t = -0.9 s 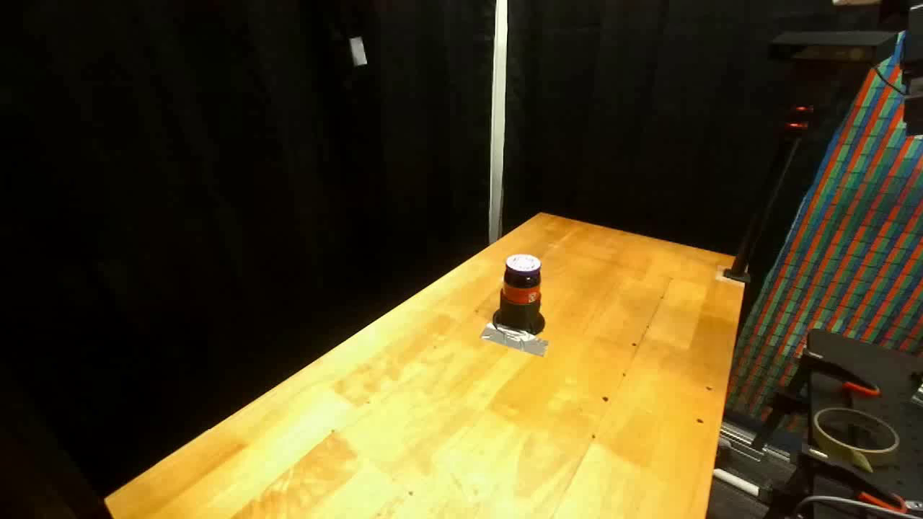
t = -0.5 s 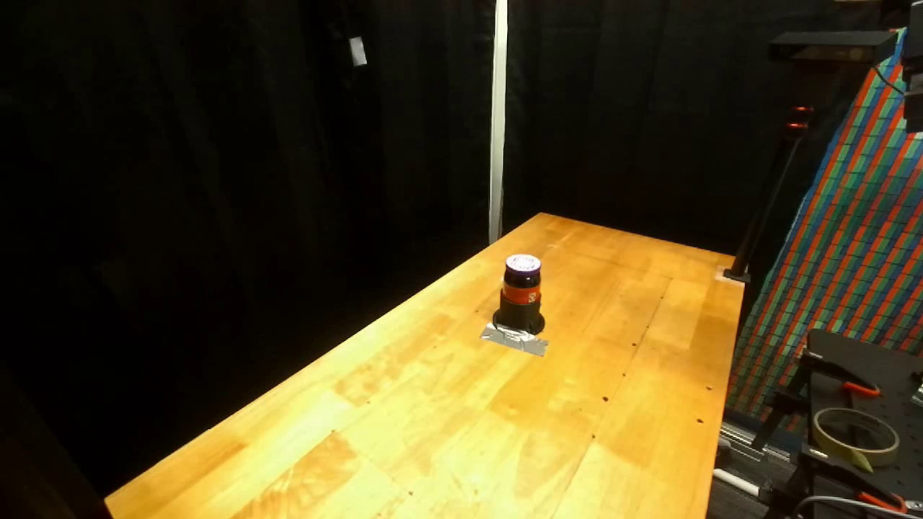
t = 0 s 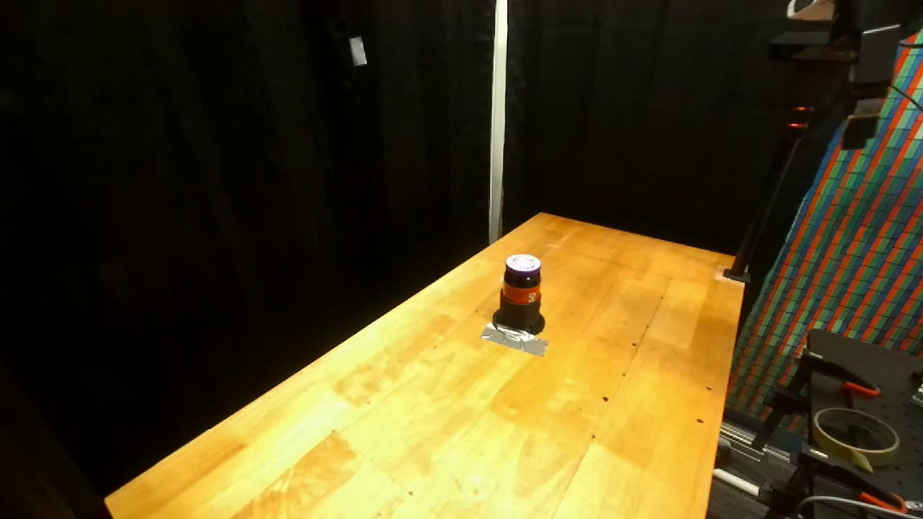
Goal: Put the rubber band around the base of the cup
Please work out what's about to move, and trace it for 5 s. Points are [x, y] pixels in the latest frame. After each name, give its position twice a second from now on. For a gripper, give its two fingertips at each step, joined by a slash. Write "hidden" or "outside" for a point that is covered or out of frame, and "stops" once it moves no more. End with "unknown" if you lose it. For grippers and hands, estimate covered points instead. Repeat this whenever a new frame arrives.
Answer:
thin rubber band: [860, 128] [705, 170] [637, 200] [575, 229] [513, 258] [511, 262] [508, 266] [525, 270] [545, 272] stops
gripper: [852, 148]/[858, 140] [701, 185]/[703, 190] [601, 216]/[596, 229] [549, 240]/[540, 257] [523, 252]/[510, 271] [520, 256]/[505, 275] [518, 260]/[503, 282] [538, 264]/[523, 288] [557, 266]/[546, 291] [549, 271]/[538, 295] [542, 277]/[532, 296]

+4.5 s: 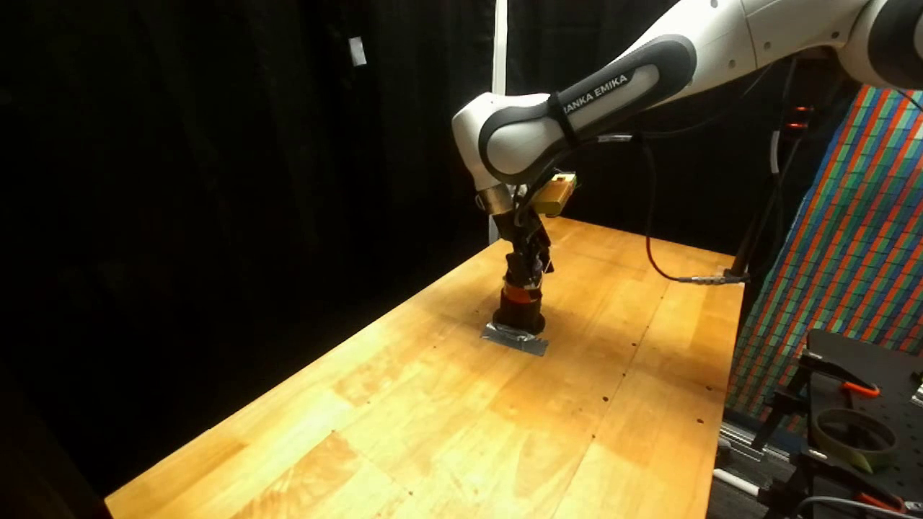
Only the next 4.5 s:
gripper: [550, 271]/[539, 295] [542, 277]/[532, 296] [578, 282]/[569, 301] [581, 292]/[578, 299] [580, 278]/[579, 281] [576, 270]/[574, 273] [576, 283]/[574, 286] [580, 269]/[577, 272] stops

